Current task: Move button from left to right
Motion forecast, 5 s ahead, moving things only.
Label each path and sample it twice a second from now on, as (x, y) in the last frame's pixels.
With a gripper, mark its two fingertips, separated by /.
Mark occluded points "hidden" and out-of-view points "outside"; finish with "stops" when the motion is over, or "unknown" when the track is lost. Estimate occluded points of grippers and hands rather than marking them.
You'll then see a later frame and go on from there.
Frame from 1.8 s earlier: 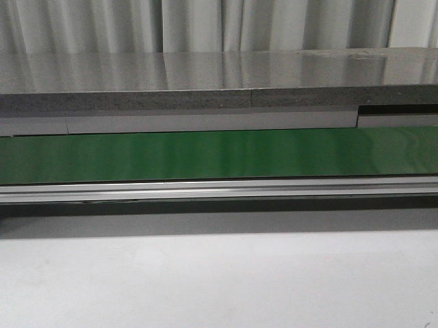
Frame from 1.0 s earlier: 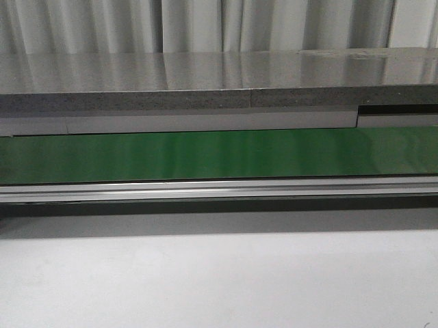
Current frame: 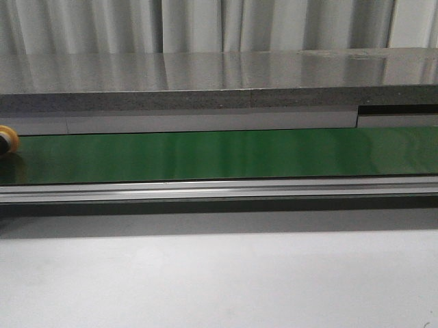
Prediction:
black push button with yellow cap: (1, 145) (23, 149) (50, 150) (80, 149) (113, 149) (147, 148) (180, 147) (212, 146) (243, 146) (274, 145) (302, 144)
robot's right gripper: outside outside outside outside outside outside outside outside outside (437, 56)/outside (330, 92)/(375, 95)

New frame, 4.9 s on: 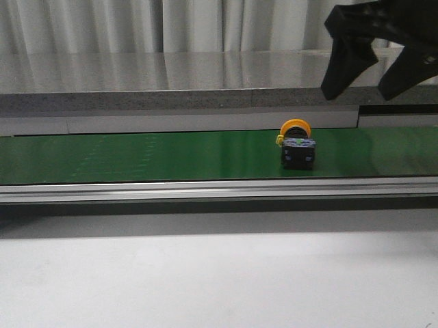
black push button with yellow cap: (296, 144) (325, 143) (338, 142) hidden hidden hidden hidden hidden hidden hidden hidden
robot's right gripper: (343, 85)/(390, 88) (314, 131)/(355, 131) (322, 149)/(352, 148) (405, 91)/outside outside outside outside outside outside outside outside

